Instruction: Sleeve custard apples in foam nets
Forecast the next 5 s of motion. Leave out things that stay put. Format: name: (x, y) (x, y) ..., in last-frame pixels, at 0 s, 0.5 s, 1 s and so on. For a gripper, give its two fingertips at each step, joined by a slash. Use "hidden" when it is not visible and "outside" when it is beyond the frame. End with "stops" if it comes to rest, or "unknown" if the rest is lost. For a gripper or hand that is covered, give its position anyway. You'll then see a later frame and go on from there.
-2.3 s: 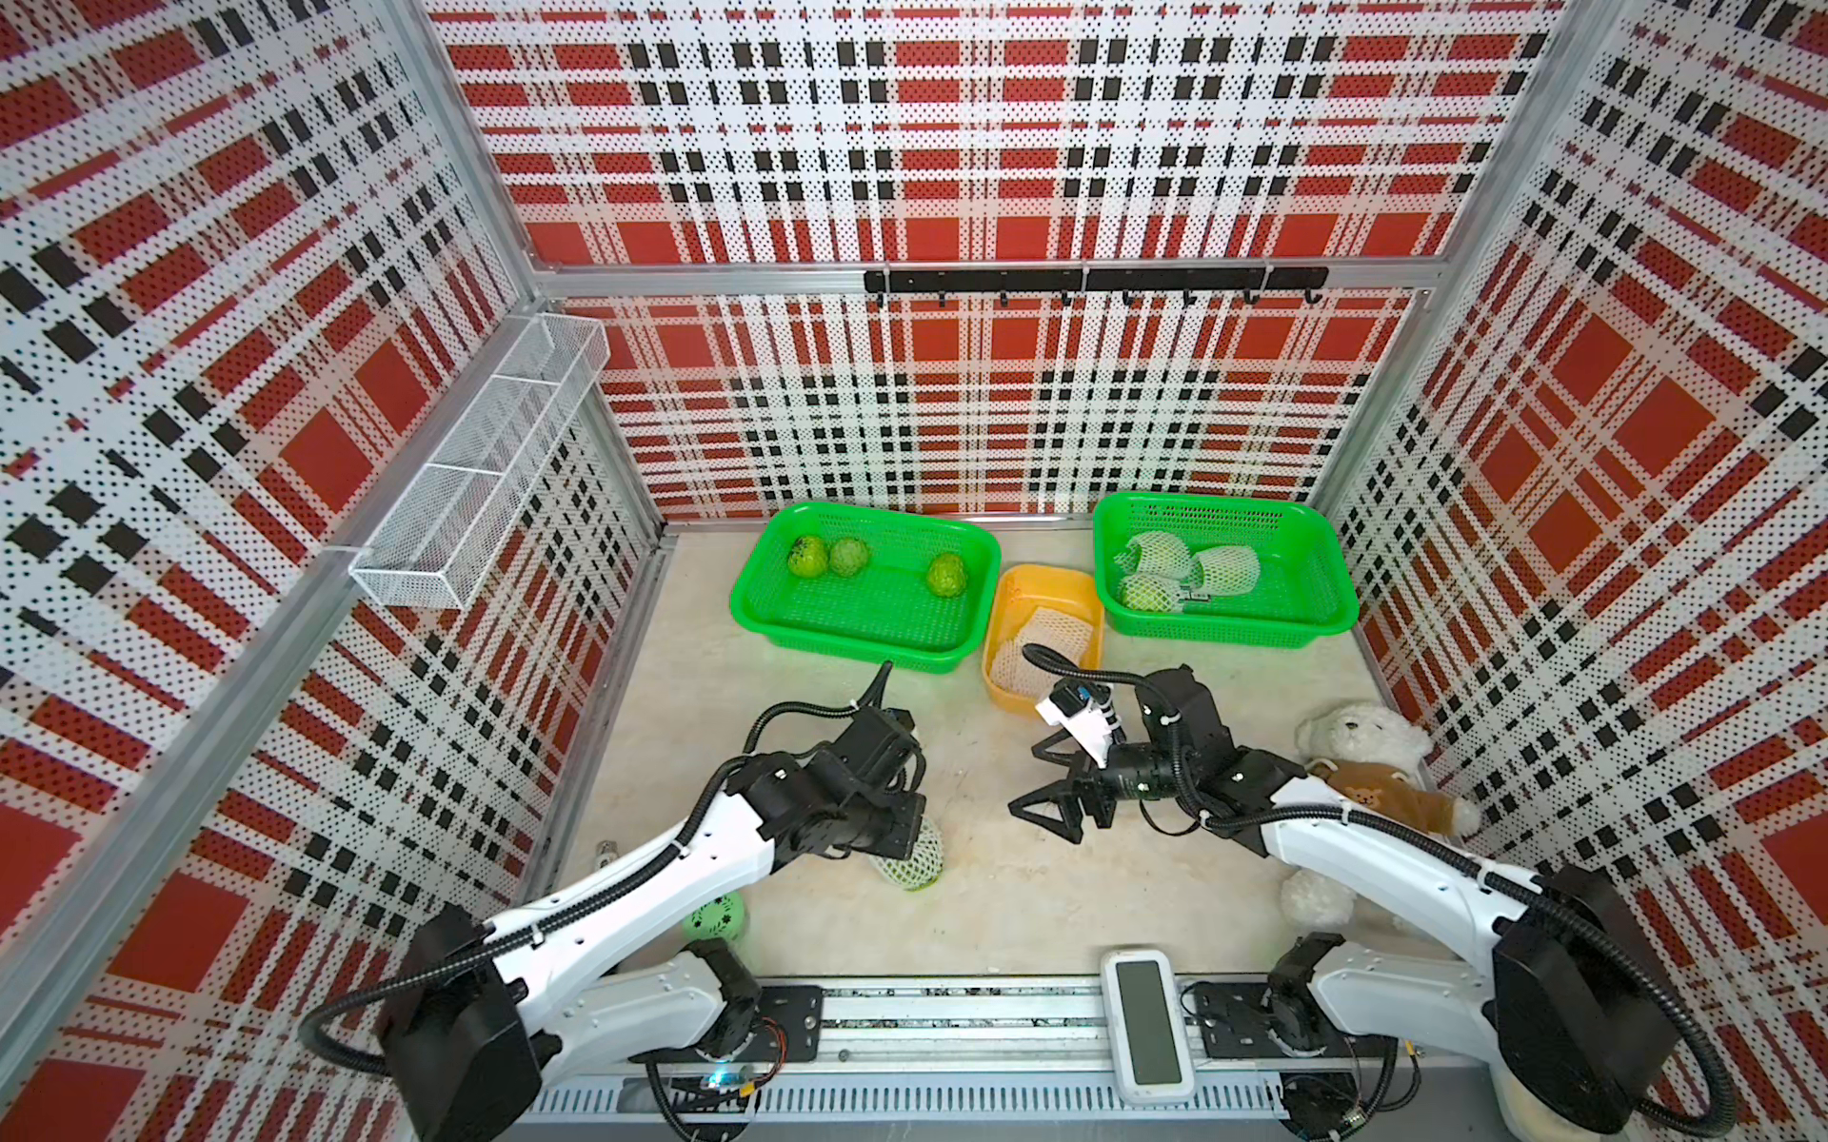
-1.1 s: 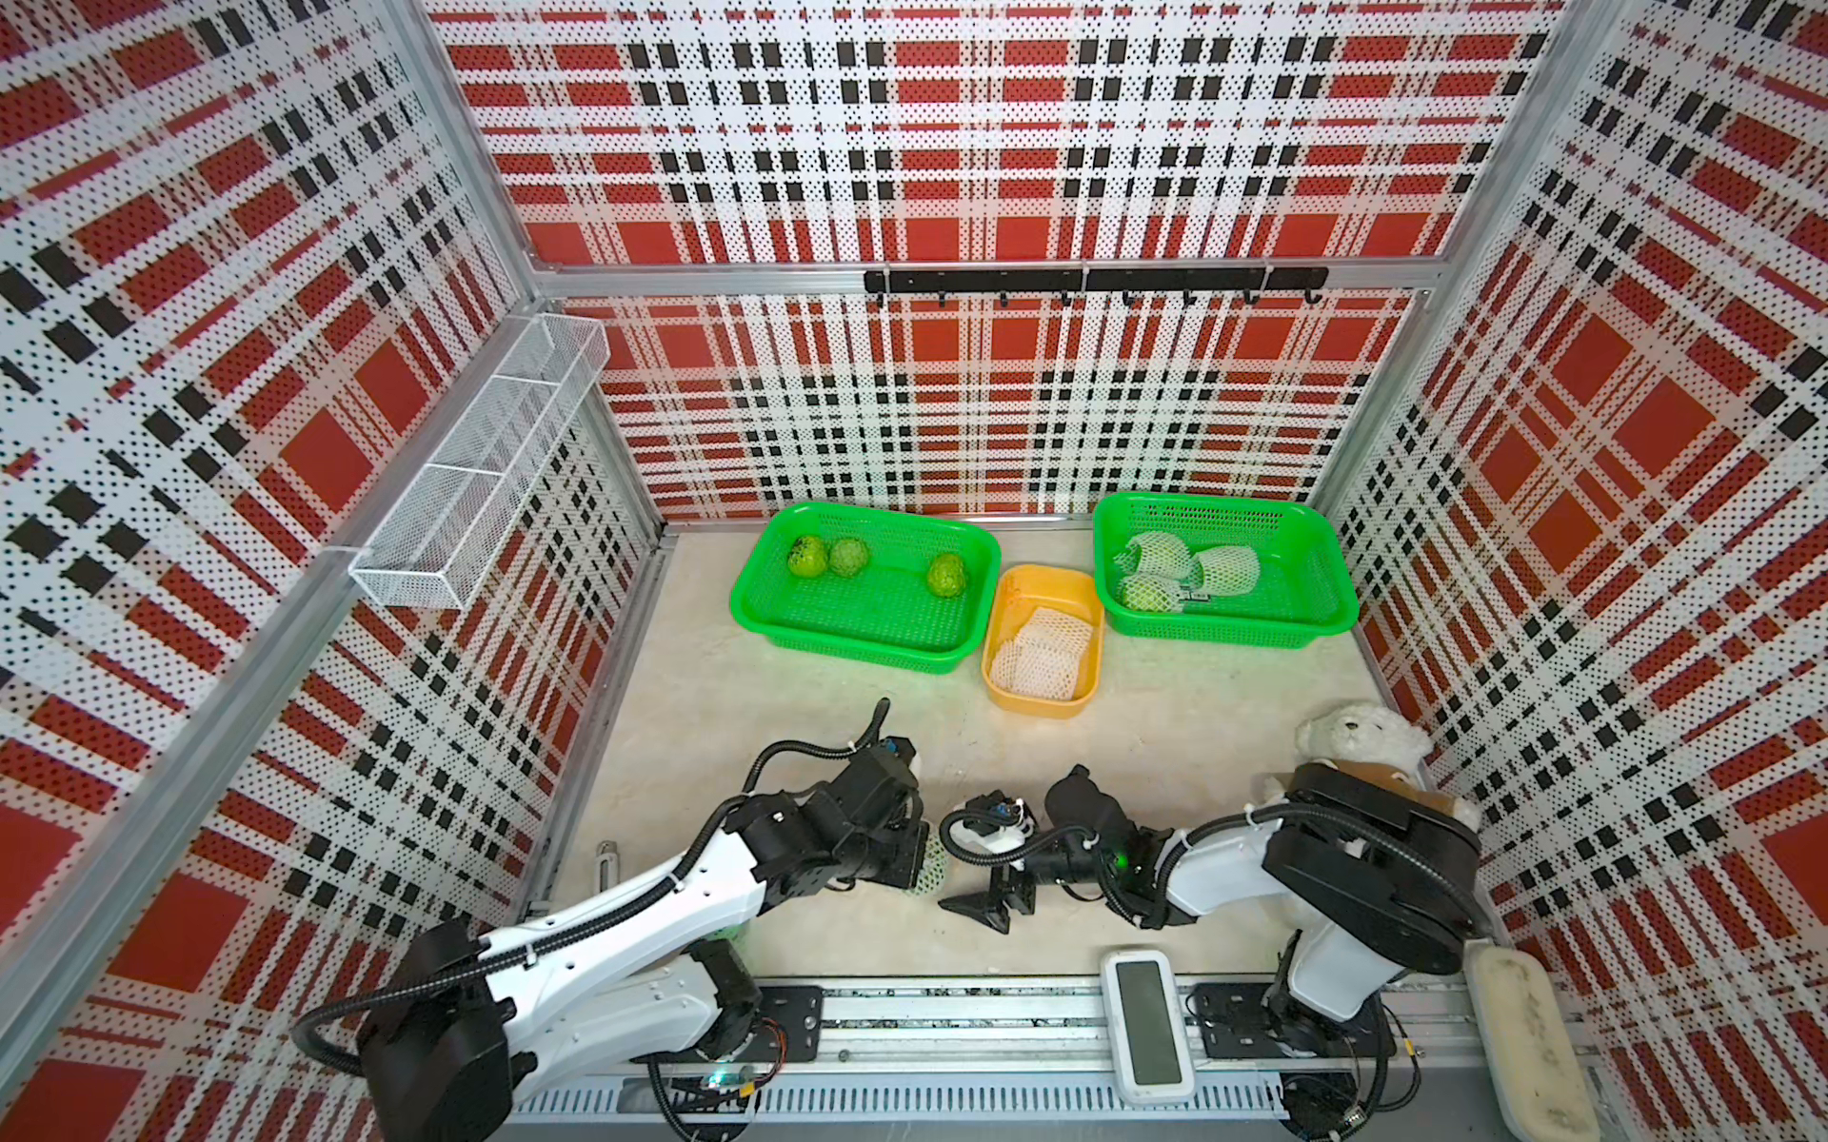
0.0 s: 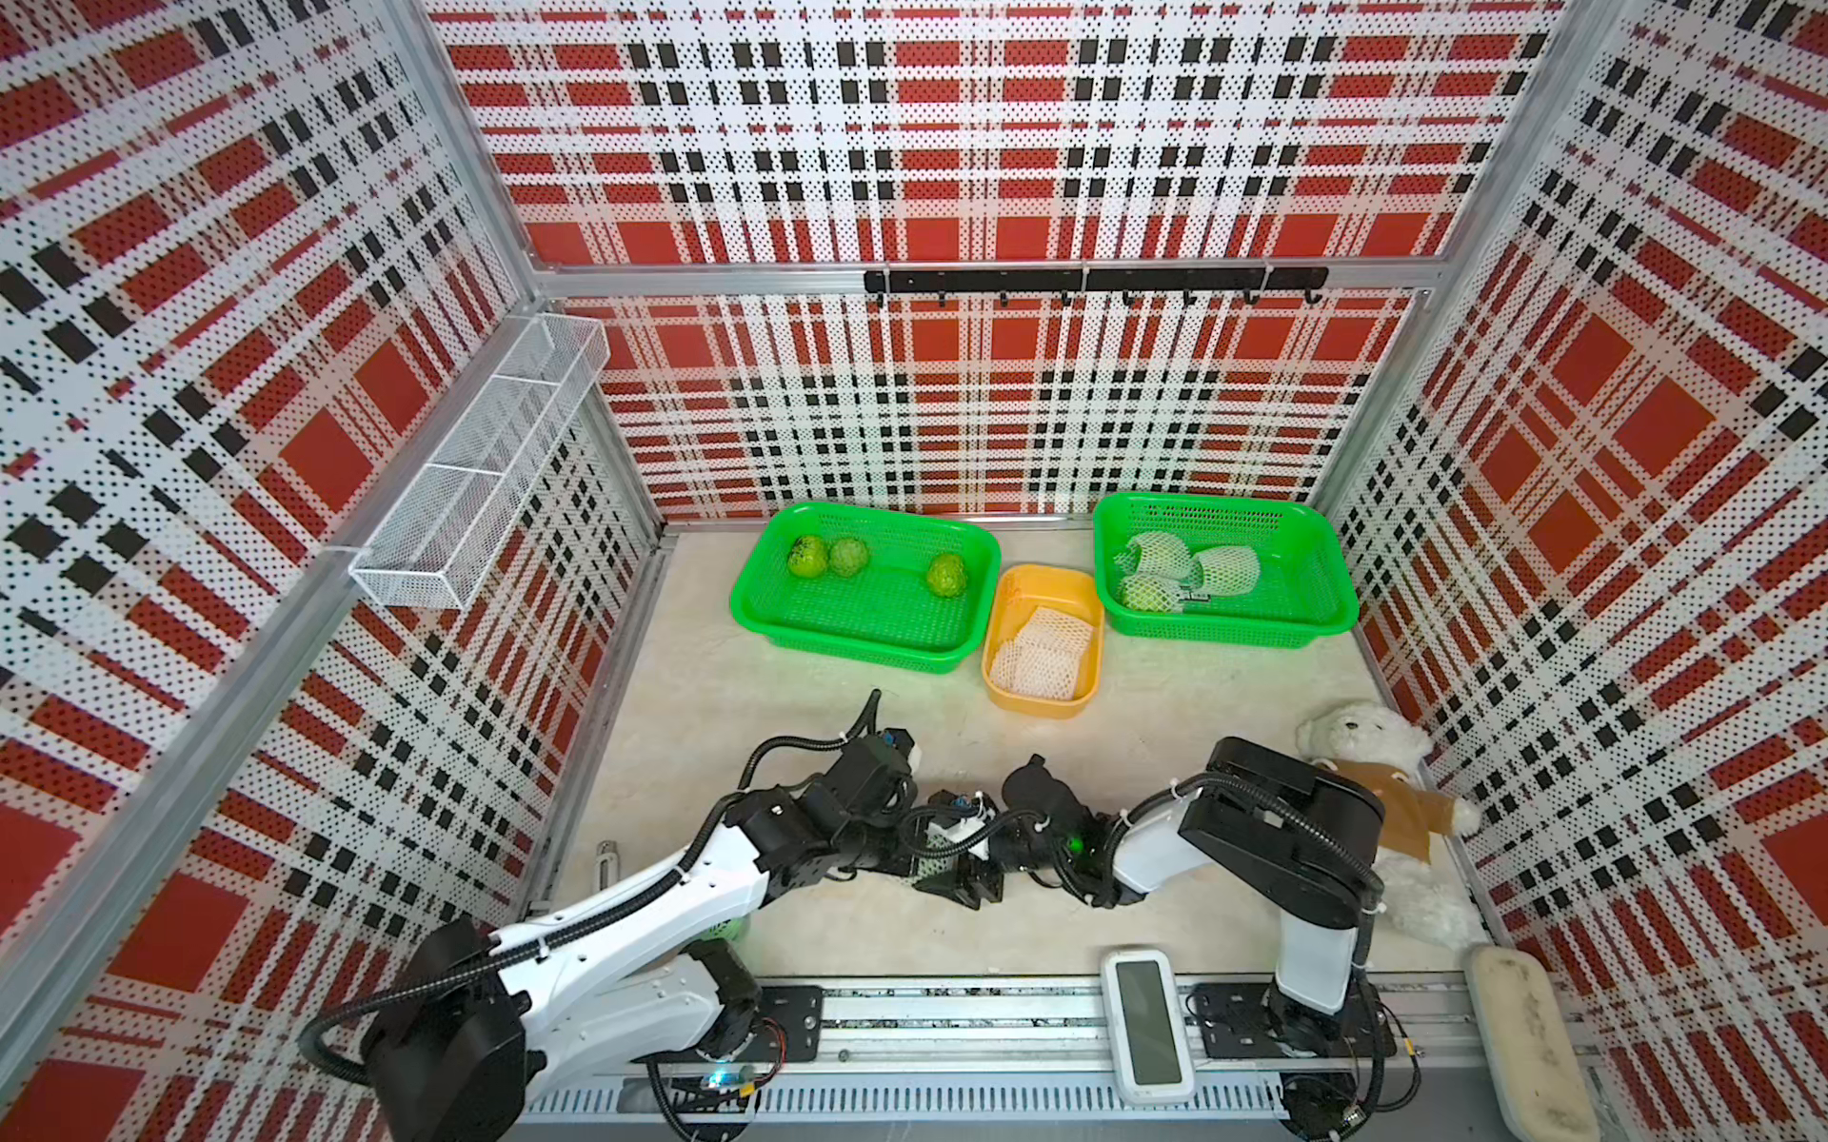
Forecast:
green custard apple: (940, 854) (948, 852) (953, 804) (991, 815) (1013, 829) (1008, 816) (991, 802) (975, 802) (997, 814) (989, 822) (982, 823)
white foam net: (940, 848) (948, 846) (951, 798) (988, 805) (1008, 811) (1002, 797) (986, 785) (975, 782) (997, 794) (992, 802) (985, 806)
robot's left gripper: (923, 844)/(925, 844) (873, 832)/(939, 840) (915, 781)/(962, 815) (974, 792)/(1010, 873) (999, 794)/(1028, 884) (991, 796)/(1012, 844) (977, 780)/(1003, 830) (953, 771)/(976, 822) (983, 783)/(994, 840) (977, 793)/(981, 848) (976, 801)/(977, 855)
robot's right gripper: (915, 886)/(923, 832) (928, 884)/(933, 834) (953, 851)/(958, 809) (1002, 851)/(1002, 825) (1019, 834)/(1022, 823) (1011, 822)/(1016, 812) (1015, 823)/(1017, 801) (1061, 834)/(1060, 753) (1044, 829)/(1037, 734) (1021, 876)/(1009, 770) (1008, 862)/(999, 755)

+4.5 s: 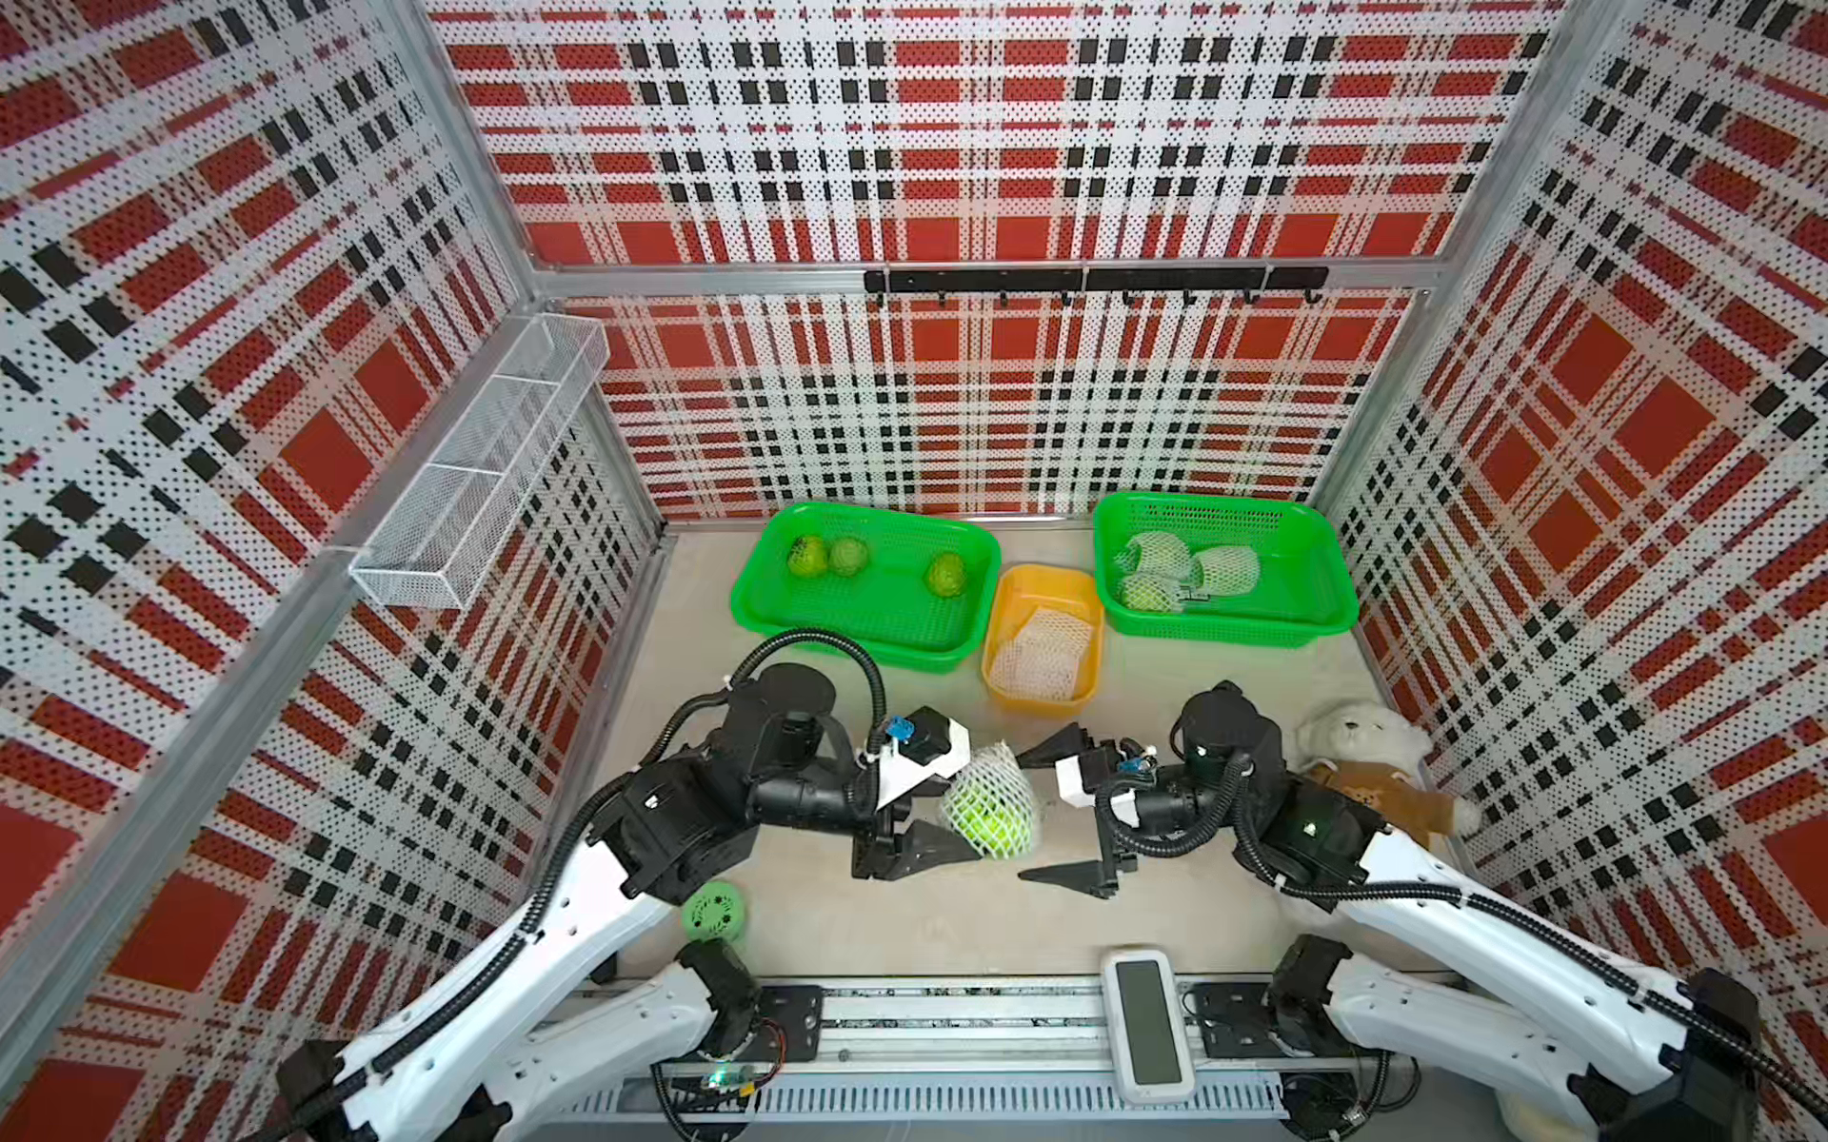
green custard apple: (988, 822) (982, 822) (979, 812) (978, 806) (982, 793) (1024, 662) (1177, 575) (1268, 589) stops
white foam net: (991, 802) (985, 805) (982, 795) (980, 789) (982, 777) (1024, 659) (1177, 572) (1268, 586) stops
robot's left gripper: (977, 793)/(981, 848) (977, 801)/(977, 856) (965, 779)/(972, 831) (968, 781)/(973, 834) (962, 753)/(975, 846) (906, 703)/(948, 788) (920, 693)/(964, 765) (926, 681)/(974, 745) (942, 660)/(992, 718) (920, 585)/(985, 609) (908, 548)/(964, 553)
robot's right gripper: (1019, 875)/(1008, 769) (1007, 862)/(999, 754) (1004, 863)/(987, 758) (988, 842)/(979, 768) (985, 830)/(979, 764) (1017, 676)/(1041, 638) (1172, 579)/(1212, 572) (1260, 590)/(1303, 588) (1259, 606)/(1300, 602) (1247, 598)/(1310, 590) (1250, 548)/(1323, 543)

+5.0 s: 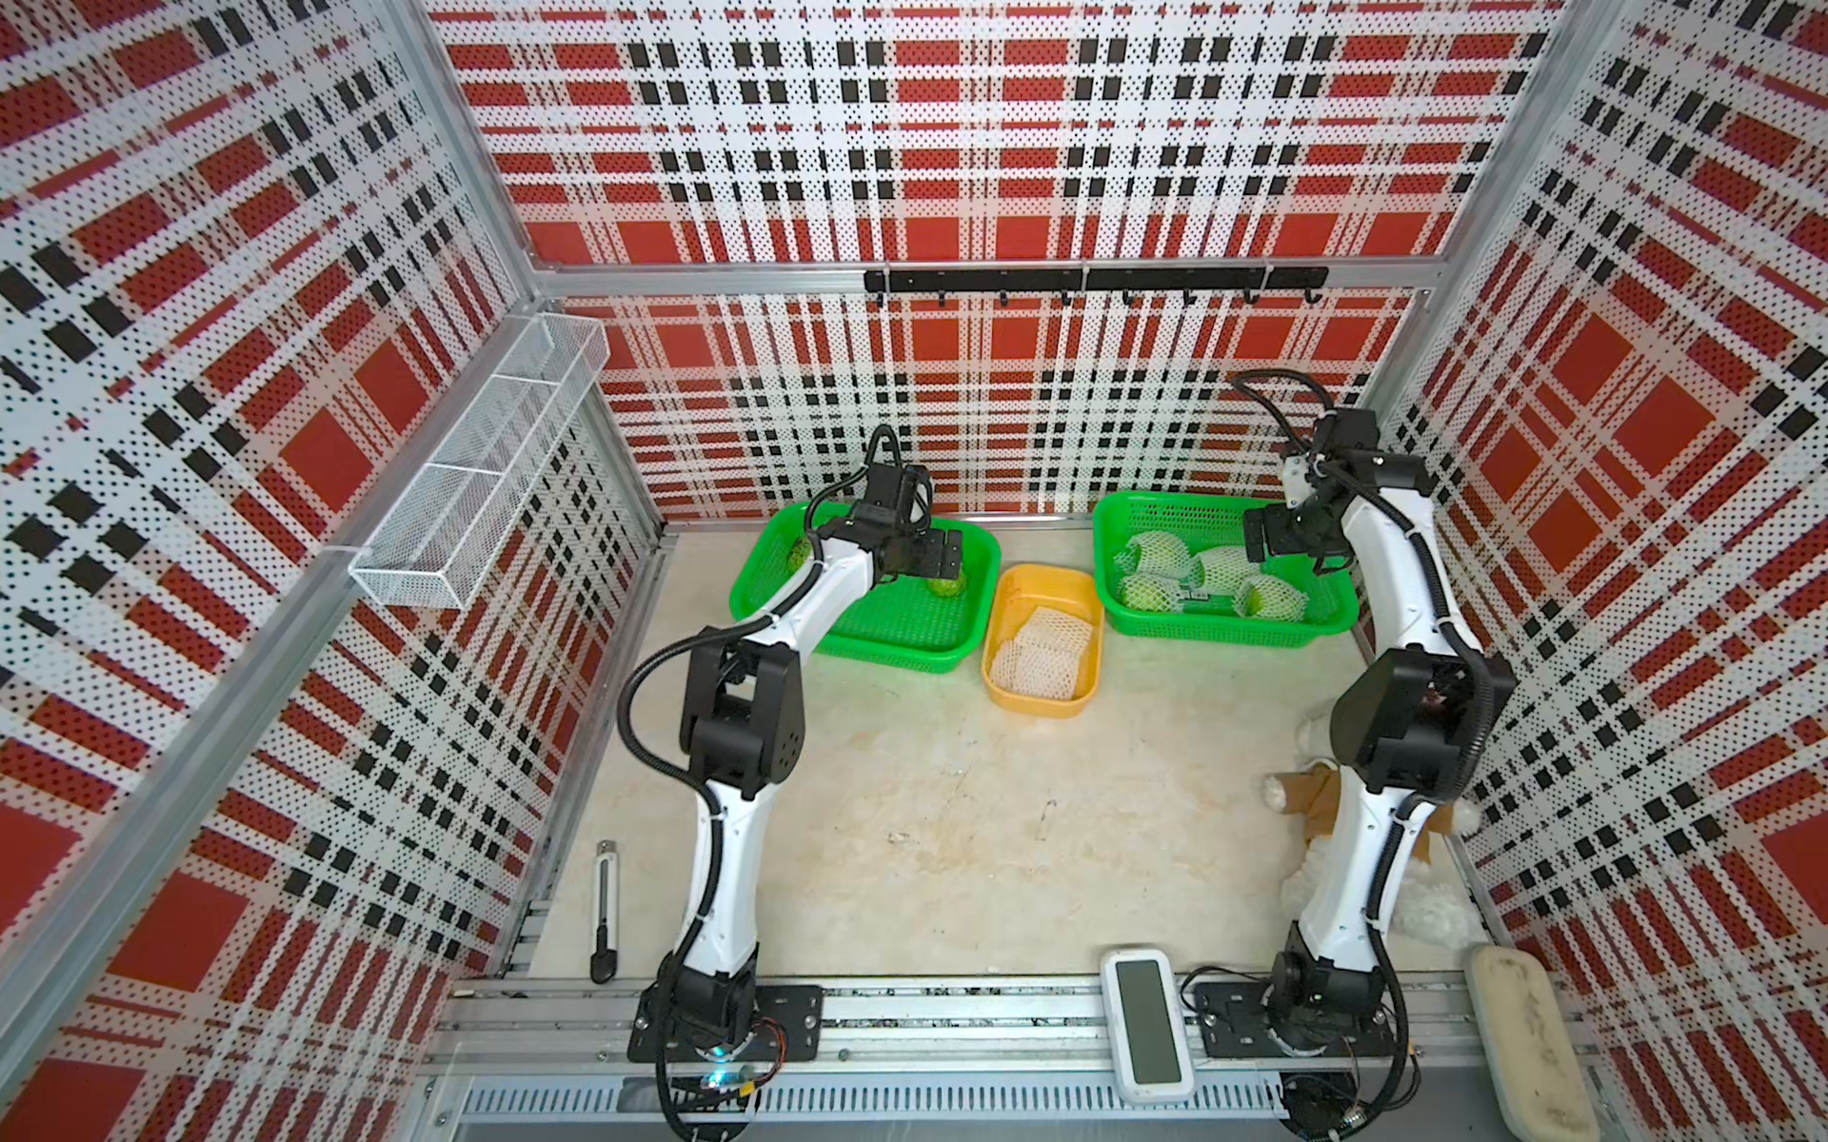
green custard apple: (945, 574) (945, 574) (945, 574) (913, 597) (901, 671) (923, 794) (941, 850) stops
white foam net: (1045, 657) (1045, 657) (1045, 657) (1044, 660) (1041, 664) (1040, 665) (1038, 661) (1032, 647) (1014, 656) (985, 703) (925, 660)
robot's left gripper: (908, 549)/(963, 554) (923, 563)/(974, 563) (942, 576)/(972, 574) (908, 570)/(941, 568) (887, 689)/(924, 693) (904, 809)/(943, 818) (924, 851)/(962, 862) (942, 808)/(1003, 835) (927, 715)/(960, 729) (952, 703)/(960, 708) (910, 650)/(911, 650)
robot's right gripper: (1251, 550)/(1324, 545) (1205, 581)/(1271, 580) (1060, 627)/(1118, 608) (1036, 644)/(1069, 634) (1020, 648)/(1051, 638) (1036, 655)/(1047, 651) (1041, 646)/(1043, 645) (1040, 602)/(1042, 600) (992, 636)/(993, 633) (966, 693)/(967, 689) (994, 691)/(1009, 647)

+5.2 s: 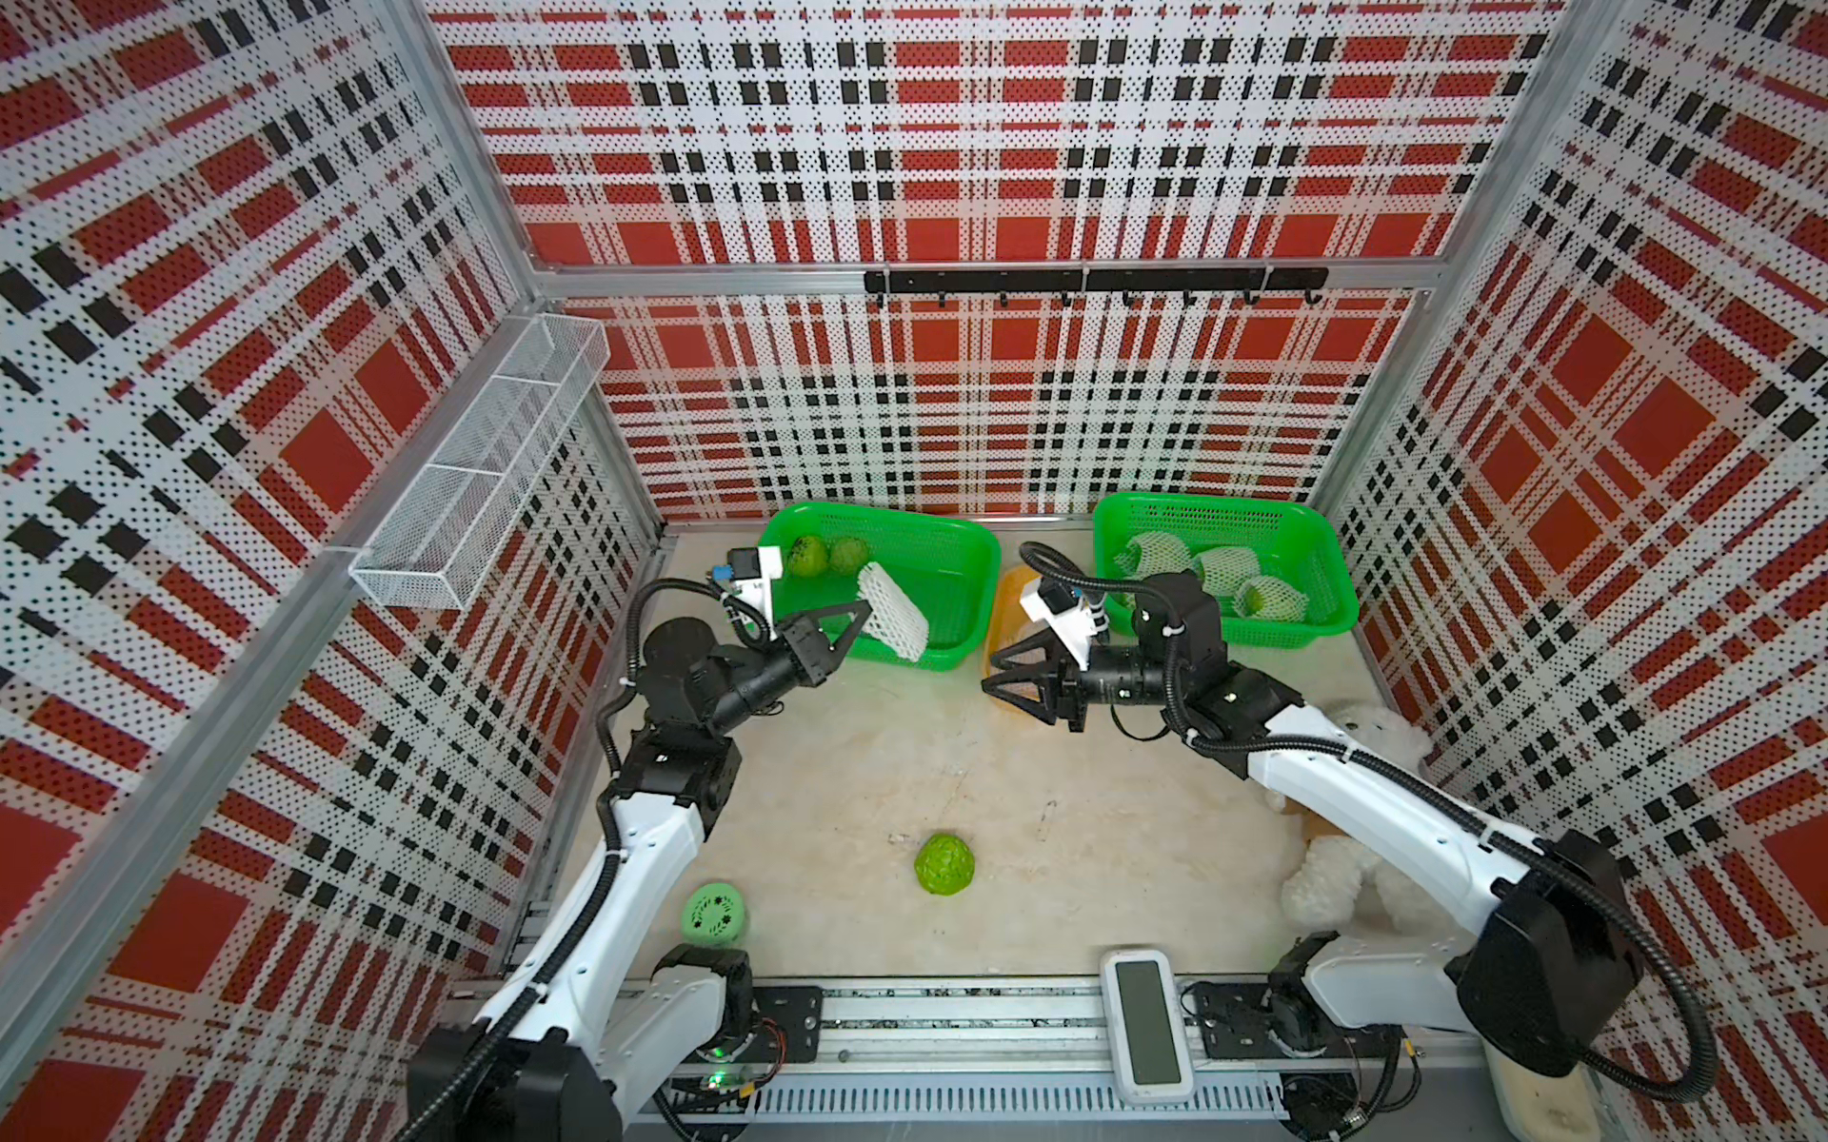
white foam net: (891, 611) (881, 582) (884, 580) (889, 580) (897, 597) (893, 624) (903, 684) (931, 787) (941, 830) stops
robot's left gripper: (866, 607)/(867, 607) (847, 574)/(847, 574) (853, 577)/(853, 577) (855, 580)/(855, 580) (867, 603)/(867, 603) (868, 610)/(868, 610) (866, 691)/(867, 691) (918, 825)/(920, 826) (940, 818)/(942, 819) (927, 833)/(928, 834) (938, 846)/(940, 847)
robot's right gripper: (984, 684)/(993, 660) (935, 639)/(935, 638) (924, 621)/(924, 619) (910, 612)/(910, 610) (900, 604)/(899, 590) (897, 646)/(906, 609) (961, 689)/(999, 652) (1001, 766)/(1054, 720) (1003, 787)/(1055, 738) stops

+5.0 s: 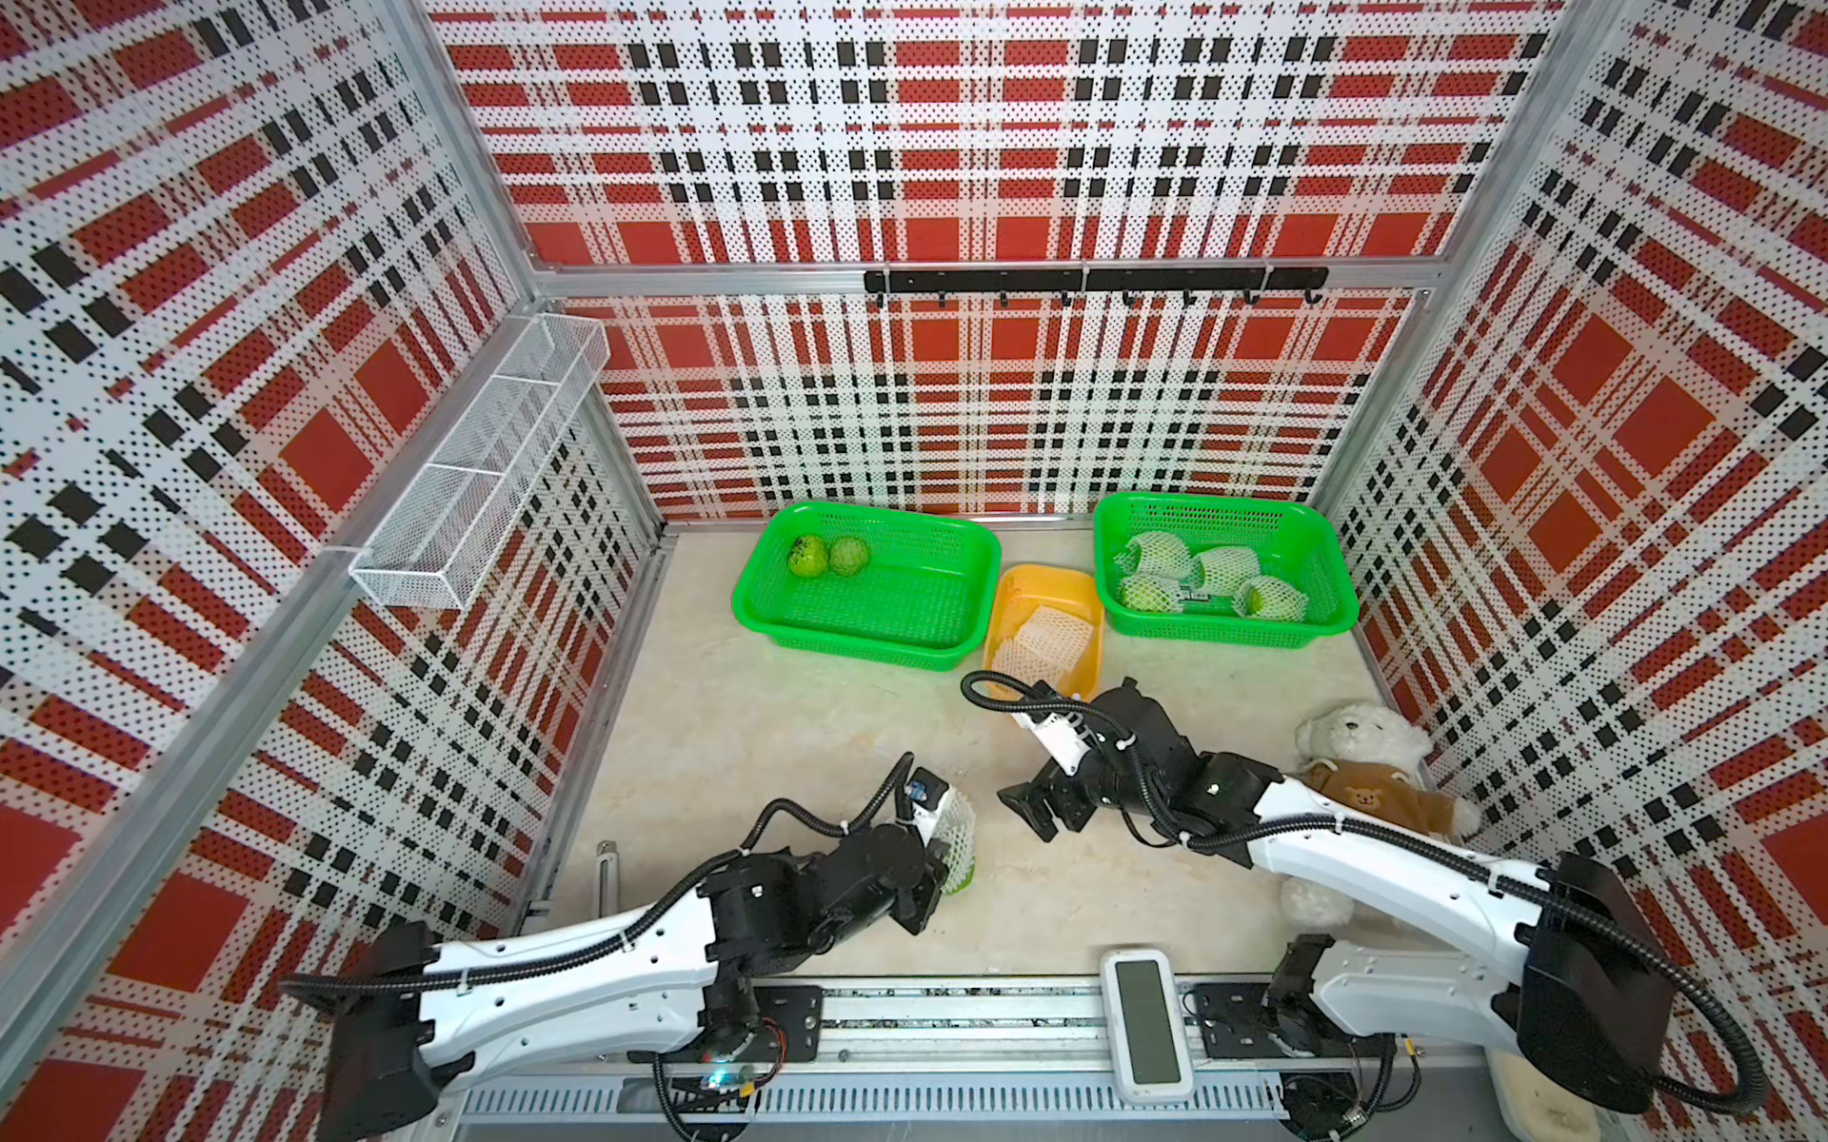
green custard apple: (945, 865) (944, 864) (947, 863) (945, 865) (951, 859) (950, 852) (943, 848) (940, 848) (945, 850) (957, 815) (970, 774)
white foam net: (948, 837) (944, 845) (942, 853) (943, 859) (950, 854) (951, 848) (948, 845) (948, 845) (948, 848) (959, 813) (970, 773)
robot's left gripper: (942, 846)/(944, 848) (927, 842)/(929, 843) (938, 869)/(940, 870) (937, 856)/(940, 857) (941, 858)/(943, 860) (934, 856)/(947, 862) (879, 817)/(944, 842) (852, 807)/(917, 823) (851, 809)/(916, 825) (851, 812)/(915, 829) (895, 797)/(951, 844)
robot's right gripper: (1000, 795)/(1047, 739) (1006, 813)/(1047, 753) (984, 863)/(1007, 794) (967, 894)/(980, 819) (941, 892)/(952, 817) (937, 889)/(944, 831) (932, 882)/(939, 830) (929, 884)/(937, 825) (936, 877)/(949, 818) (951, 872)/(965, 821) (968, 819)/(979, 777)

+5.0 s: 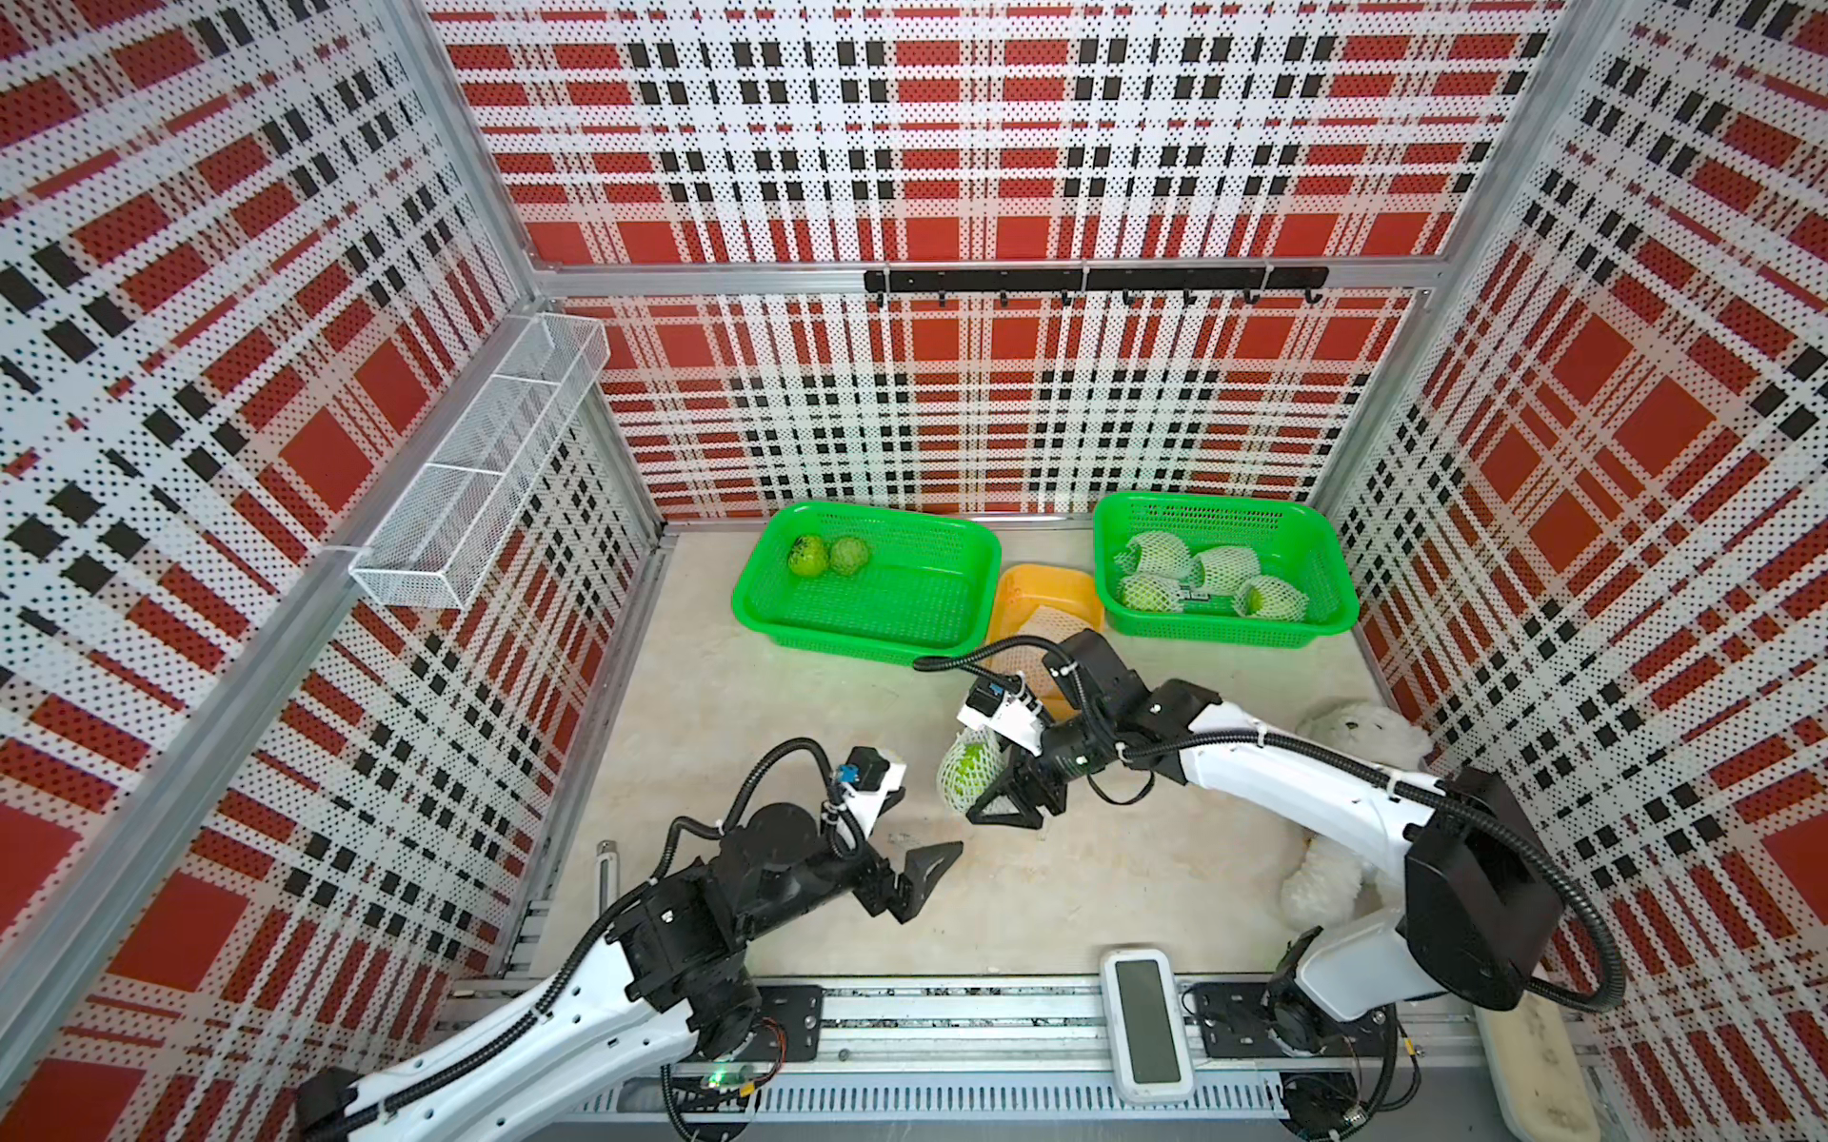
green custard apple: (971, 771) (1001, 789) (1031, 808) (1029, 810) (1028, 811) (1017, 808) (1001, 803) (1002, 810) (999, 794) (1002, 772) (1052, 675)
white foam net: (971, 771) (1000, 784) (1028, 797) (1028, 798) (1028, 799) (1021, 796) (1009, 791) (1014, 804) (1009, 792) (1007, 773) (1051, 677)
robot's left gripper: (906, 793)/(960, 848) (986, 805)/(1014, 903) (1006, 777)/(1031, 877) (1027, 794)/(1041, 865) (1027, 793)/(1040, 860) (1012, 780)/(1028, 840) (998, 772)/(1012, 834) (1007, 781)/(1014, 846) (994, 762)/(1006, 825) (993, 747)/(1011, 837) (919, 704)/(968, 795)
robot's right gripper: (971, 816)/(982, 776) (1023, 839)/(1038, 822) (1033, 851)/(1044, 838) (1032, 856)/(1042, 844) (1032, 855)/(1042, 844) (1040, 847)/(1047, 823) (1075, 849)/(1073, 762) (1044, 860)/(1024, 754) (1025, 842)/(1011, 754) (1020, 821)/(1013, 761) (1047, 693)/(1065, 652)

